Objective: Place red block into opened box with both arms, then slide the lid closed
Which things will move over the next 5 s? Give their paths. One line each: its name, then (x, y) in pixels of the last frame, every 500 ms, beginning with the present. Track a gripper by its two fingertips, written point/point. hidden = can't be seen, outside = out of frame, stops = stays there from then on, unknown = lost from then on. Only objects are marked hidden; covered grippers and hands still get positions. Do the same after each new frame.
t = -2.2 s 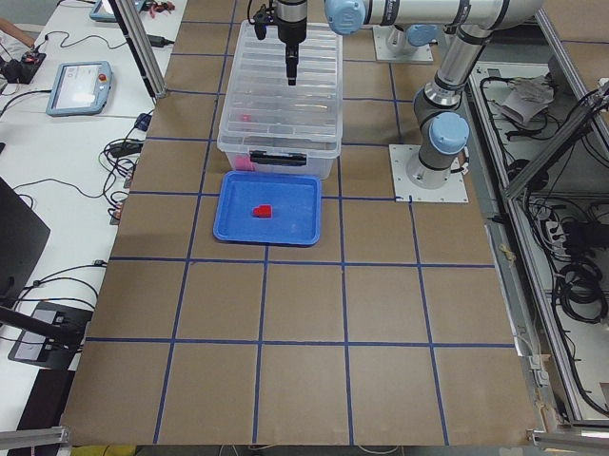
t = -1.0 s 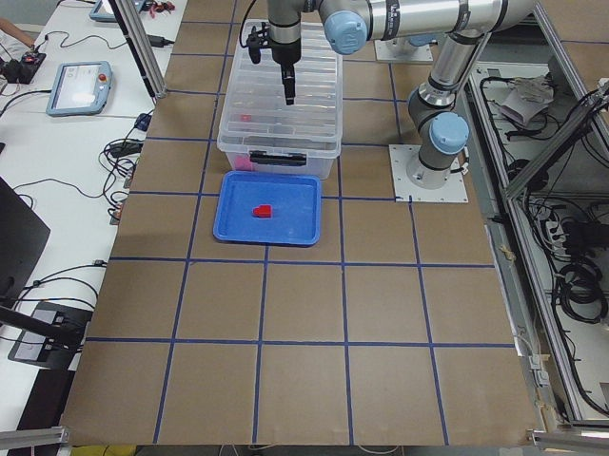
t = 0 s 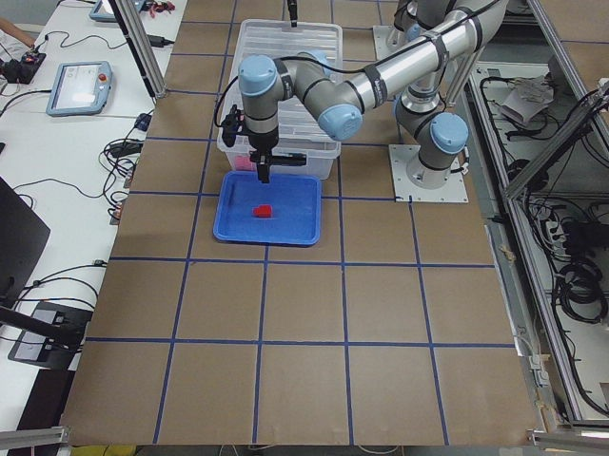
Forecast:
red block: (263, 211) (263, 211) (263, 211) (263, 211) (258, 209) (252, 194) (254, 142) (263, 119) (277, 120) (281, 130) (285, 139)
clear plastic box lid: (284, 84) (284, 81) (286, 71) (287, 59) (288, 52) (288, 48) stops
robot's left gripper: (267, 180)/(269, 156) (257, 207)/(260, 183) (259, 216)/(261, 193) (261, 221)/(263, 198) (262, 217)/(262, 206) (248, 206)/(248, 196) (247, 155)/(247, 146) (262, 117)/(262, 109) (278, 128)/(278, 120) (281, 141)/(281, 134) (287, 149)/(287, 142)
robot's right gripper: (294, 29)/(293, 15) (294, 28)/(292, 14) (292, 20)/(292, 6) (292, 10)/outside (292, 6)/outside (293, 2)/outside outside outside outside stops

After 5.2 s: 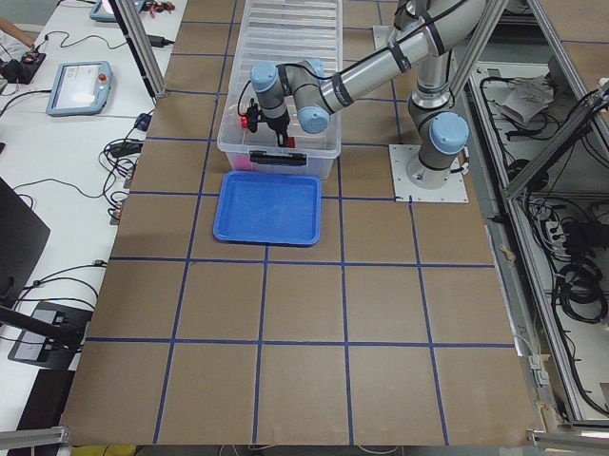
clear plastic box lid: (289, 46) (289, 46) (289, 46) (289, 46) (289, 46) (289, 46) (289, 46) (289, 46) (288, 49) (288, 53) (286, 64)
robot's left gripper: (287, 150)/(287, 143) (286, 154)/(286, 147) (286, 157)/(285, 150) (286, 158)/(286, 150) (284, 160)/(283, 142) (281, 149)/(280, 129) (280, 118)/(279, 97) (292, 86)/(293, 66) (301, 86)/(302, 66) stops
robot's right gripper: outside outside outside outside outside outside outside outside (303, 1)/outside (302, 10)/outside (300, 20)/(300, 7)

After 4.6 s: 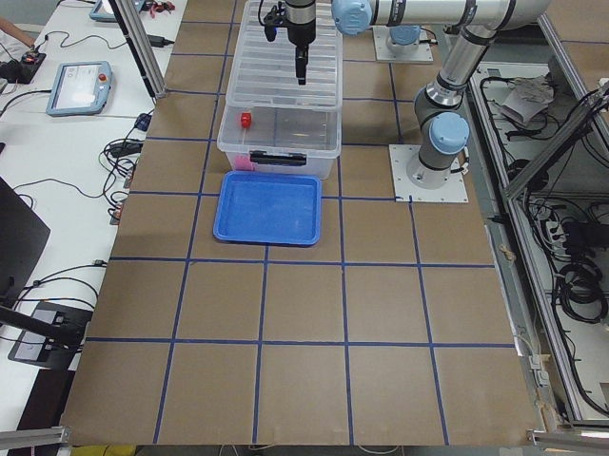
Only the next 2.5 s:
clear plastic box lid: (287, 54) (286, 67) (284, 80) stops
robot's right gripper: (301, 12)/(301, 0) (299, 22)/(299, 9) (296, 27)/(297, 14) (290, 15)/(291, 2) outside outside

